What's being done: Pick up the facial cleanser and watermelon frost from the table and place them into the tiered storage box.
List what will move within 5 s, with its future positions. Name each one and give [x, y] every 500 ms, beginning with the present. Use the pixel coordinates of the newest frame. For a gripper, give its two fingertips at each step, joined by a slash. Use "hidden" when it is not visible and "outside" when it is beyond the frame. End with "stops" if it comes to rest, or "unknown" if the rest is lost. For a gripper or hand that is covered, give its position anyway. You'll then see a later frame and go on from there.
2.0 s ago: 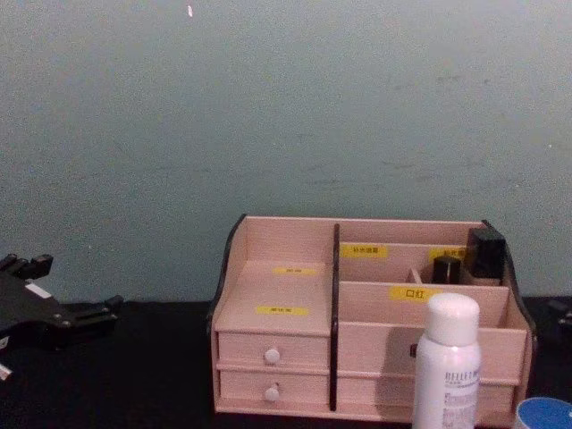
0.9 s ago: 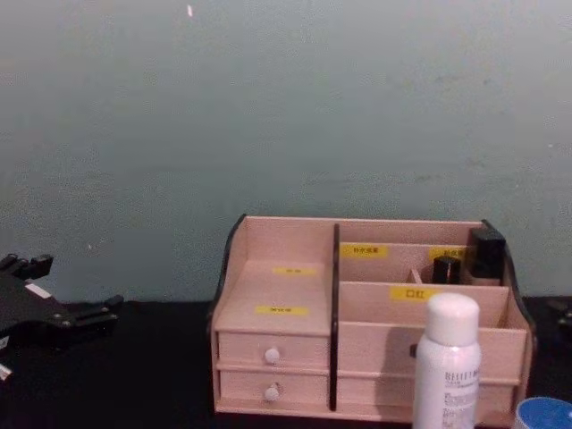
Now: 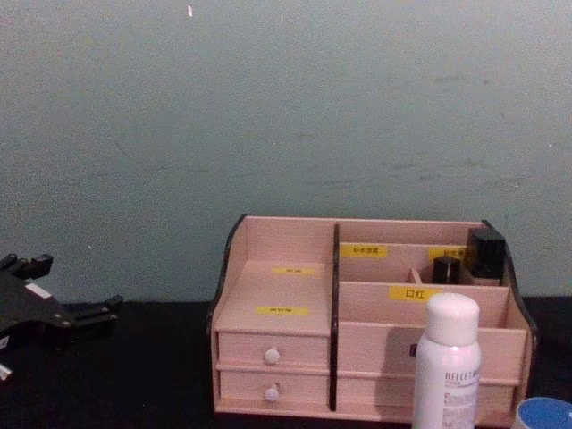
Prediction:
robot's right gripper: outside outside [561, 392]/outside [502, 413]/[534, 343] [466, 405]/[501, 344] [440, 399]/[478, 344] [427, 395]/[466, 346] [423, 396]/[463, 349] [422, 391]/[462, 348] [423, 391]/[463, 348] [426, 385]/[457, 352]

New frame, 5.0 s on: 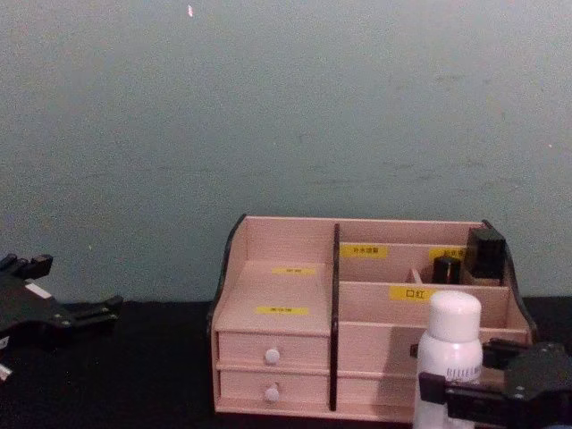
white spray bottle: [449, 377] [450, 375] [451, 365] [448, 314] [431, 224] [415, 211] [399, 198] [396, 211] [394, 229] [391, 245] [391, 249]
robot's right gripper: [426, 385]/[457, 352] [429, 381]/[453, 355] [431, 374]/[455, 348] [433, 305]/[456, 283] [406, 201]/[433, 184] [381, 185]/[411, 170] [378, 187]/[406, 173] [377, 206]/[405, 193] [375, 225]/[403, 212] [374, 244]/[401, 231] [374, 246]/[401, 233]

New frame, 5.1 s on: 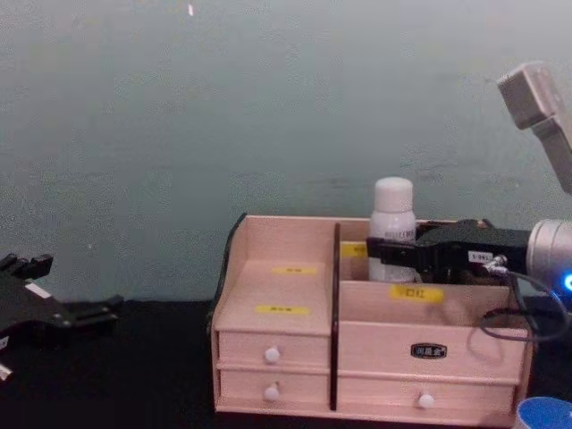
robot's right gripper: [374, 246]/[401, 232] [369, 247]/[406, 229] [366, 250]/[411, 227] [385, 211]/[432, 190] [442, 218]/[486, 193] [495, 285]/[532, 247] [543, 363]/outside [561, 419]/outside outside outside outside

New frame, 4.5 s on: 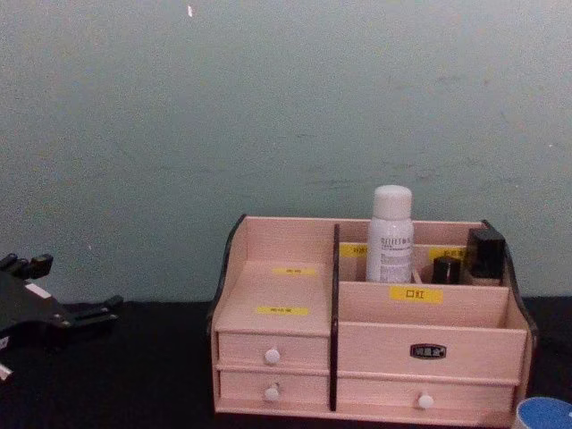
clear jar with blue lid: [543, 426] [543, 426] [543, 426] [543, 426] [542, 427] [526, 421] [511, 414] [453, 372] [386, 322] [327, 280] [305, 275]
robot's right gripper: outside outside outside outside outside/[570, 414] outside/[569, 412] [523, 422]/[541, 386] [437, 360]/[456, 327] [368, 300]/[392, 272] [318, 265]/[346, 242] [286, 256]/[317, 238]

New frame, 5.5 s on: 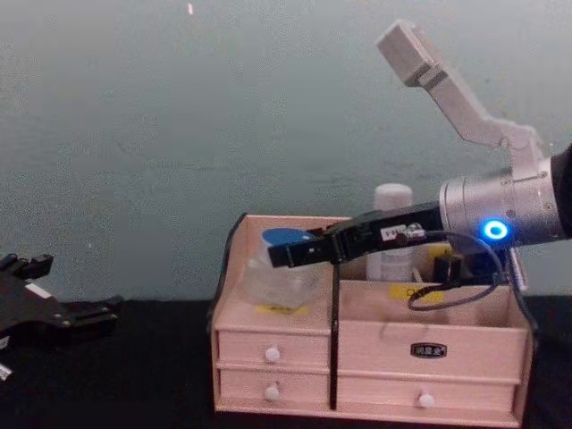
robot's right gripper: [277, 257]/[307, 241] [279, 258]/[310, 242] [279, 259]/[310, 243] [278, 260]/[311, 243] [274, 263]/[317, 240] [280, 241]/[325, 218] [331, 247]/[371, 220] [471, 246]/[513, 220] outside outside outside

